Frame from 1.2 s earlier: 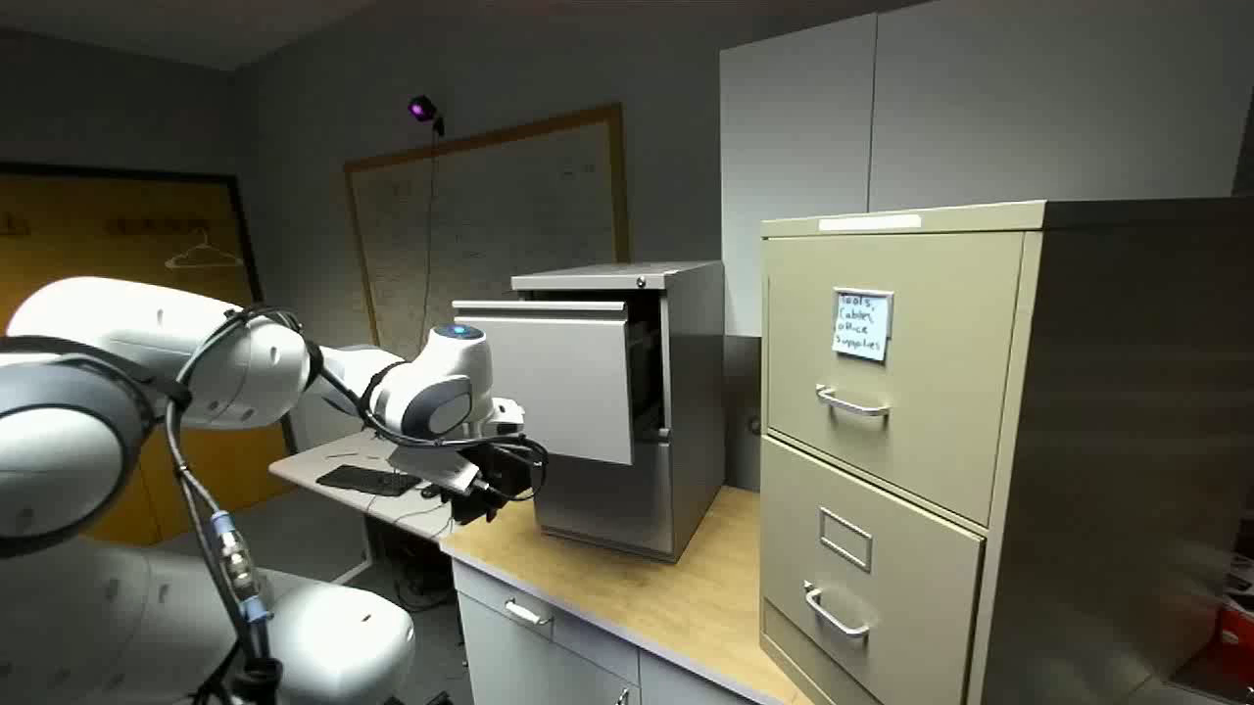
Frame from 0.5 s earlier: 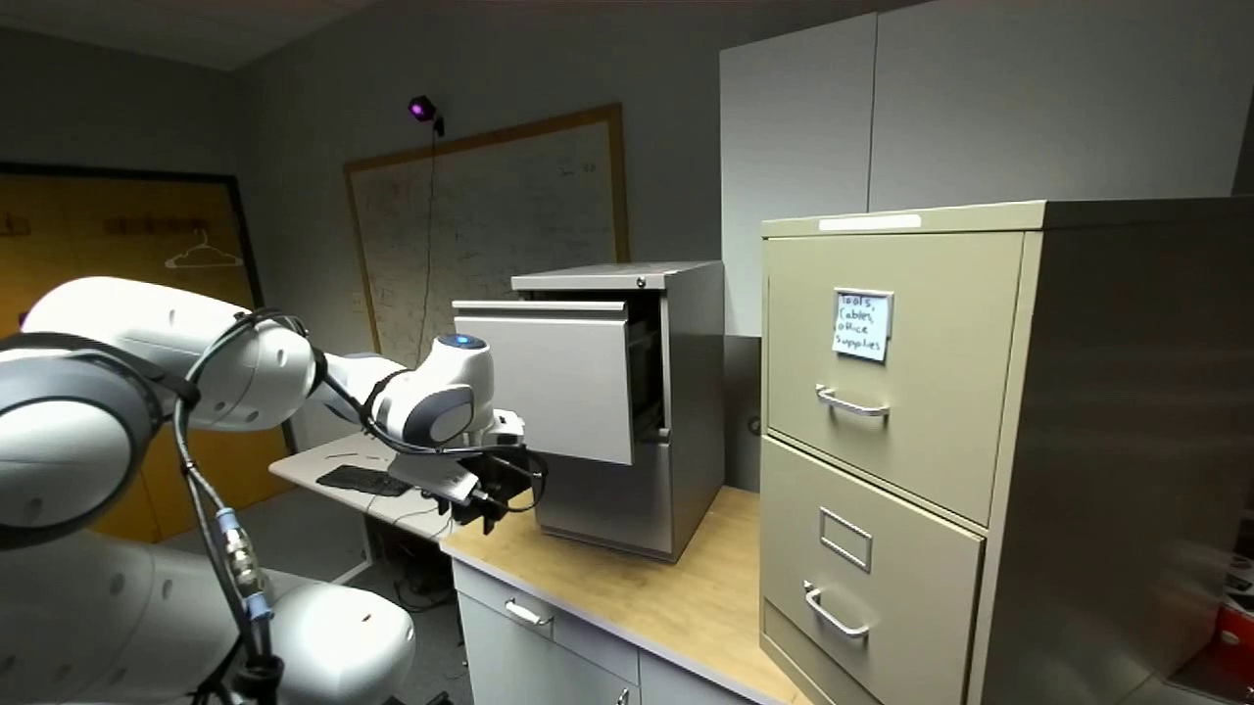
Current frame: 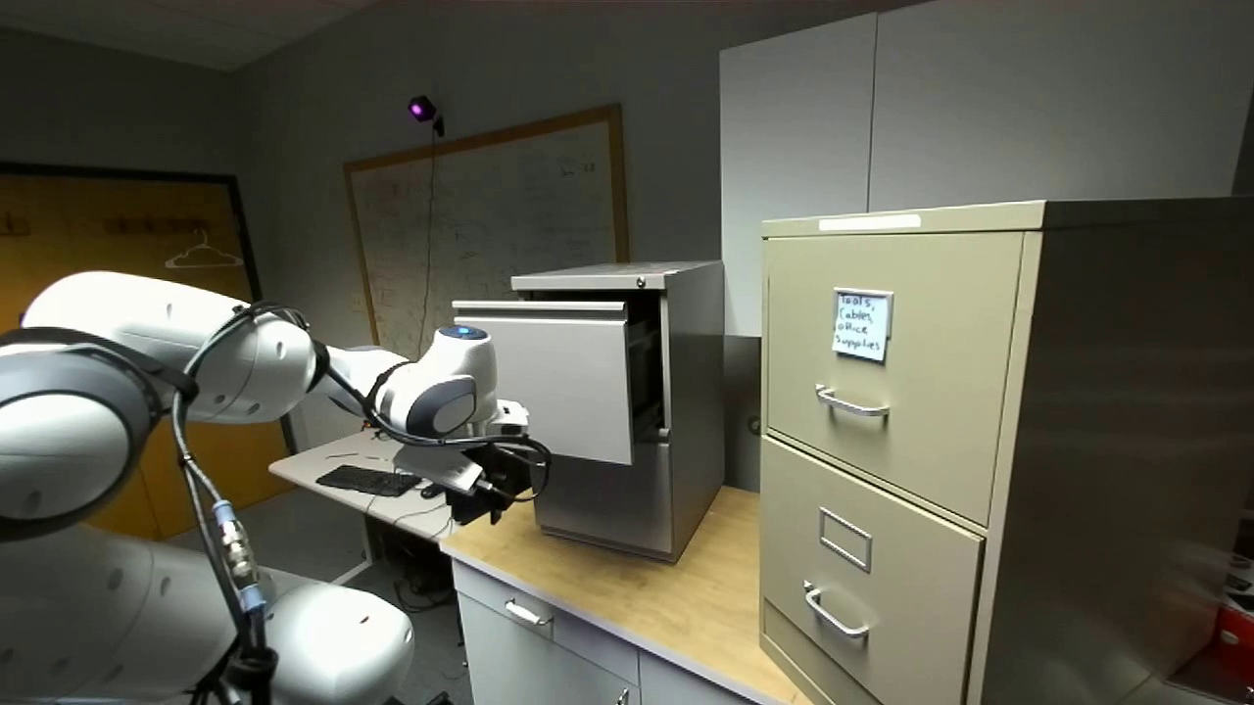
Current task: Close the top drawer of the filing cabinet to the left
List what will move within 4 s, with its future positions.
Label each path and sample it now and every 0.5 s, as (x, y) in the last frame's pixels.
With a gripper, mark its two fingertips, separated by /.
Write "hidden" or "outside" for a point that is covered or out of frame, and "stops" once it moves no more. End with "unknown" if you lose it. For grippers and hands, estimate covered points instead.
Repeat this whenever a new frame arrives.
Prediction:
grey filing cabinet drawer: (556, 378) (556, 378) (556, 378) (557, 378) (557, 377) (558, 376) (567, 373) (579, 367) (590, 361)
gripper: (495, 518)/(455, 501) (522, 472)/(485, 459) (539, 407)/(511, 401) (526, 349)/(518, 349) (497, 319)/(497, 319) (492, 307)/(492, 307) (501, 304)/(500, 304) (518, 300)/(518, 300) (538, 301)/(538, 301)

